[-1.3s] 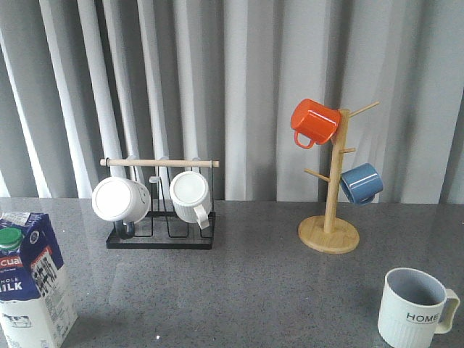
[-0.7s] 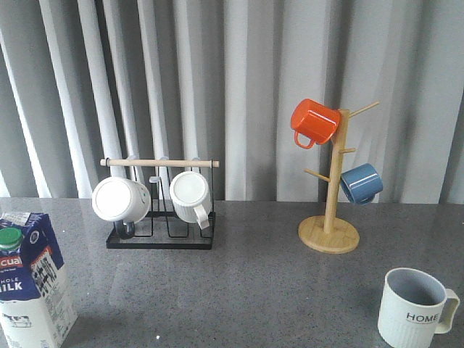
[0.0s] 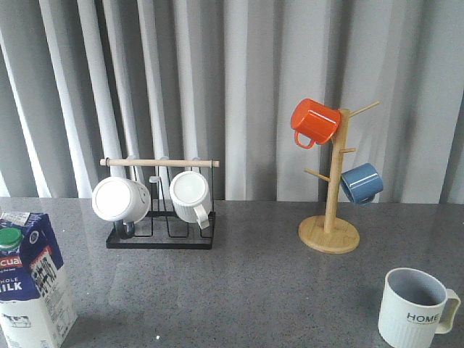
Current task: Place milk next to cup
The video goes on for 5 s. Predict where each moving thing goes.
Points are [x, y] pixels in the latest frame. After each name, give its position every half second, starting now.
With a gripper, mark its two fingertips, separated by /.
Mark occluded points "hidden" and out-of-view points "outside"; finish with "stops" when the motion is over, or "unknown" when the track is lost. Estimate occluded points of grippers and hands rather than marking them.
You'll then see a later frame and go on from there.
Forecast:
robot's right gripper: outside outside outside outside outside outside outside outside outside outside [463, 324]/outside

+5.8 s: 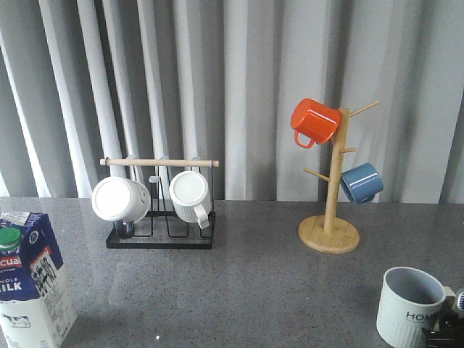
white HOME mug: [413, 307] [414, 303] [415, 298] [391, 290] [351, 281] [311, 272] [295, 279] [286, 292] [279, 299] stops
robot's right gripper: [450, 310]/outside [456, 314]/outside [459, 310]/[461, 310] [450, 282]/[452, 282] [408, 252]/[410, 252] [335, 267]/[336, 267] [323, 291]/[325, 291] [313, 303]/[315, 302] [308, 300]/[312, 300] [302, 307]/[317, 304] [323, 314]/[340, 310]

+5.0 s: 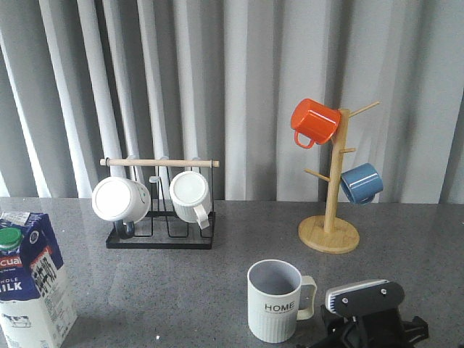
robot's left gripper: outside outside outside outside outside outside outside/[17, 262] outside/[29, 255] outside/[34, 251] outside/[33, 246] outside/[26, 246]
robot's right gripper: [323, 314]/[340, 310] [360, 275]/[372, 271] [453, 260]/[453, 260] outside outside stops

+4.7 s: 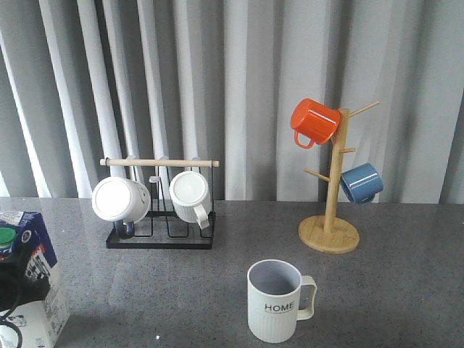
blue and white milk carton: [27, 282] [46, 275] [66, 267] [89, 262] [132, 267] [175, 272] [187, 273] [191, 273] [192, 273] [195, 272] [195, 279]
robot's left gripper: outside/[26, 246] outside/[23, 231] [6, 218]/[33, 218] [63, 211]/[87, 213] [126, 223]/[149, 225] [169, 234]/[194, 237] [189, 227]/[214, 229] [176, 235]/[200, 236] [180, 237]/[205, 238] [181, 237]/[207, 239] [181, 233]/[214, 234]

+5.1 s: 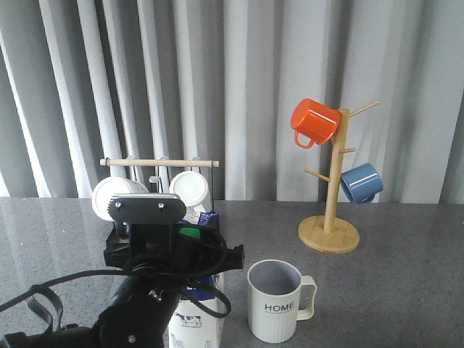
robot's left gripper: [178, 223]/[211, 223] [171, 203]/[206, 202] [79, 96]/[90, 96] outside outside outside outside outside outside outside outside

